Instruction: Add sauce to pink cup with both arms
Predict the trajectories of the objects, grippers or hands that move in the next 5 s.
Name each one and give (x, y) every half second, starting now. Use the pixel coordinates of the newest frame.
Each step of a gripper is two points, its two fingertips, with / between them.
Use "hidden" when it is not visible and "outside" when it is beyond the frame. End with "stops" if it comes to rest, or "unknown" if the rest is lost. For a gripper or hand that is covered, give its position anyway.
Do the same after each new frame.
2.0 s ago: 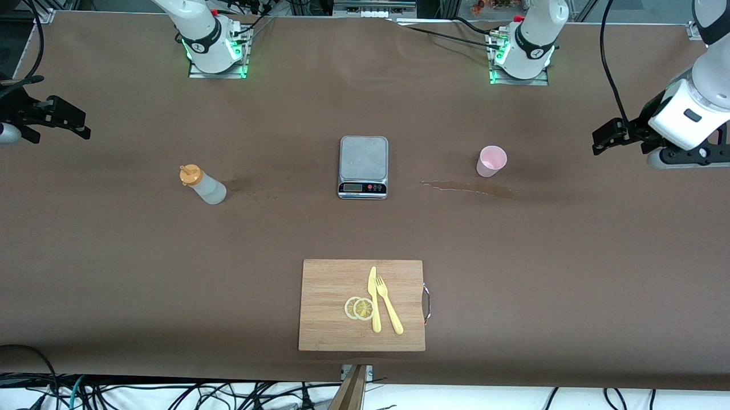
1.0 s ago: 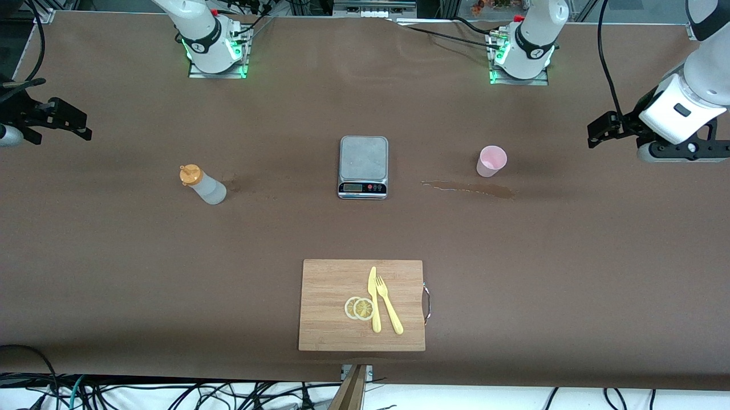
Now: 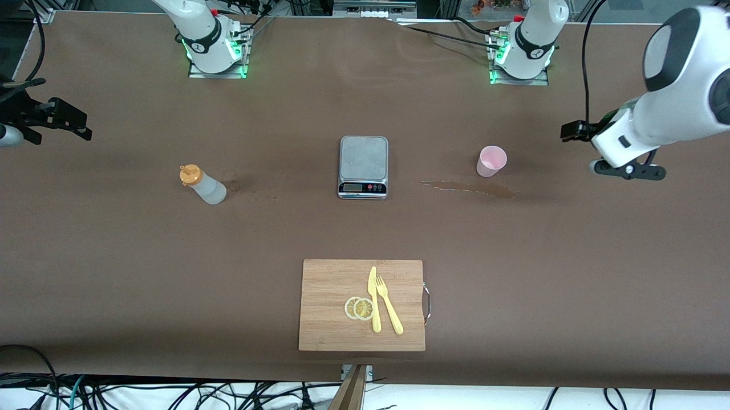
pink cup: (492, 161) (492, 161) (491, 161) (491, 162) (485, 163) (452, 161) (404, 158) (364, 156) stops
robot's left gripper: (564, 137)/(603, 142) (515, 150)/(547, 156) (496, 156)/(523, 163) (498, 162)/(506, 164) (503, 165)/(504, 166) (447, 158)/(448, 159) (379, 164)/(380, 164) (376, 153)/(377, 153) (373, 152)/(383, 151) (379, 155)/(411, 151) (464, 171)/(500, 163)
robot's right gripper: (41, 140)/(88, 137) (41, 140)/(88, 137) (41, 140)/(88, 137) (41, 140)/(88, 137) (41, 140)/(88, 137) (39, 140)/(86, 136) (39, 141)/(85, 137) (34, 141)/(81, 132) (45, 144)/(89, 130) (81, 159)/(114, 134) (115, 172)/(134, 140)

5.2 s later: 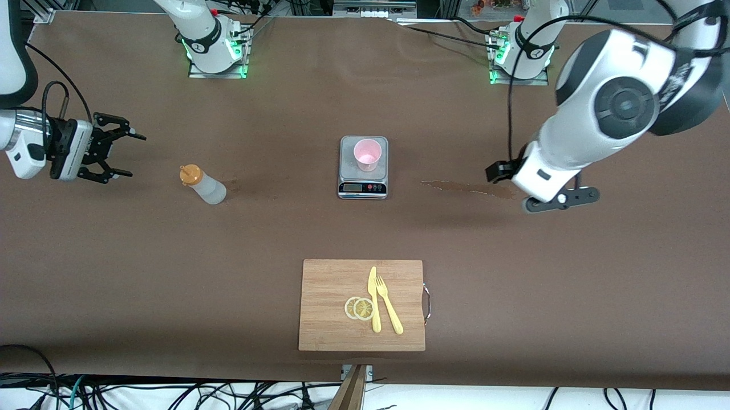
sauce bottle with orange cap: (204, 186) (204, 186) (204, 186) (204, 186) (205, 188) (198, 194) (193, 189) (216, 174) (242, 164) (260, 156) (280, 149)
robot's left gripper: (495, 177)/(534, 170) (581, 165)/(623, 166) (590, 153)/(633, 154) (589, 149)/(631, 150) (584, 150)/(627, 152) (584, 150)/(626, 152) (583, 149)/(625, 152) (580, 149)/(622, 152) (580, 149)/(622, 152) (583, 149)/(626, 151) (585, 147)/(629, 150)
robot's right gripper: (130, 173)/(143, 140) (156, 181)/(159, 149) (181, 193)/(182, 163) (192, 201)/(191, 172) (208, 203)/(207, 177) (209, 202)/(209, 186) (195, 197)/(196, 183) (214, 183)/(215, 169) (247, 171)/(249, 158) (263, 165)/(265, 152) (281, 157)/(283, 144)

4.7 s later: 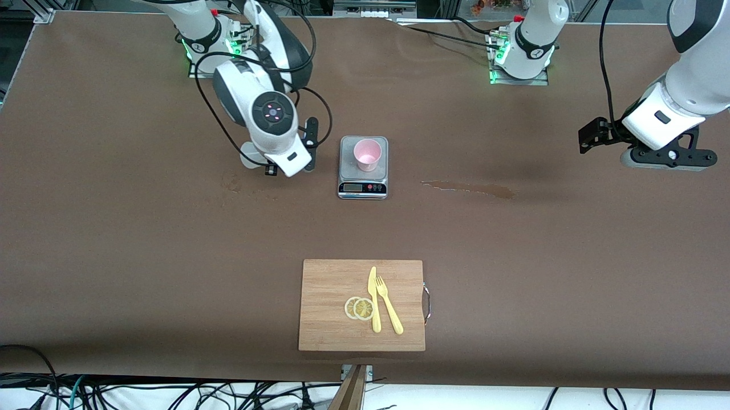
sauce bottle with orange cap: (269, 153) (287, 147) (299, 144) (307, 142) (309, 142) (305, 145) (310, 144) (310, 143) (310, 142) (316, 145) (317, 149)
robot's right gripper: (272, 162)/(273, 149) (288, 156)/(289, 143) (296, 150)/(298, 138) (302, 145)/(304, 132) (305, 149)/(307, 136) (298, 154)/(300, 142) (302, 153)/(305, 141) (302, 151)/(304, 139) (300, 151)/(303, 139) (308, 155)/(310, 143) (308, 159)/(311, 147)

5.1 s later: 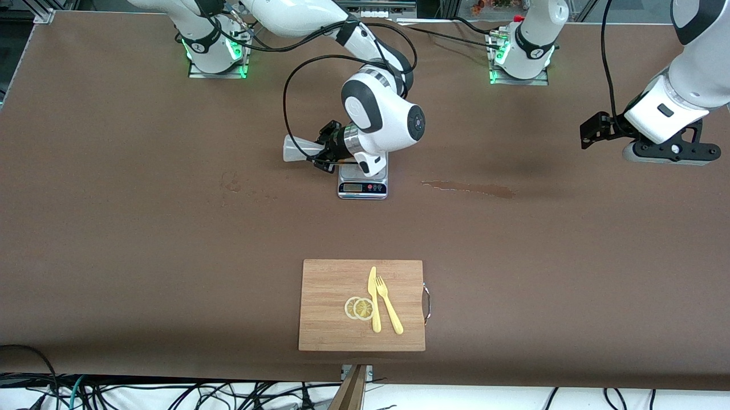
sauce bottle with orange cap: (317, 149) (316, 148) (317, 146) (318, 144) (314, 145) (306, 148) (269, 170) (220, 179) (185, 182) (174, 188) (190, 190)
robot's right gripper: (308, 159)/(311, 147) (307, 159)/(309, 147) (310, 154)/(312, 142) (308, 155)/(310, 143) (314, 153)/(316, 141) (309, 156)/(314, 143) (261, 172)/(267, 158) (221, 186)/(226, 171) (186, 194)/(188, 178) (181, 196)/(182, 182) (197, 196)/(197, 184)

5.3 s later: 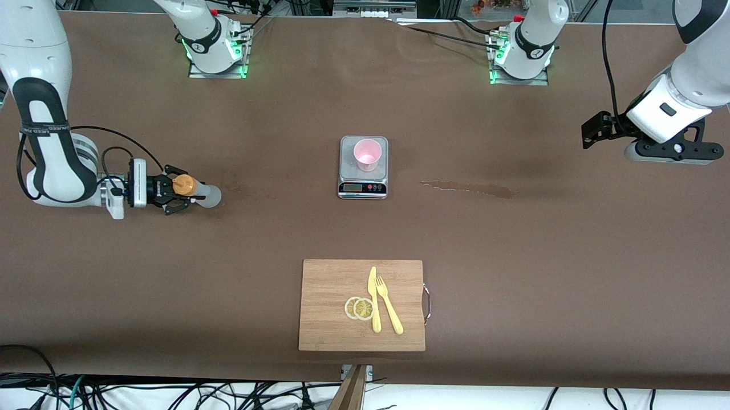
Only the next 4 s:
robot's right gripper: (204, 197)/(203, 185) (204, 199)/(204, 184) (187, 208)/(188, 178) (141, 197)/(142, 165) (88, 178)/(100, 143) (75, 170)/(102, 140) (71, 161)/(111, 142) (62, 142)/(107, 131) (60, 134)/(106, 128)

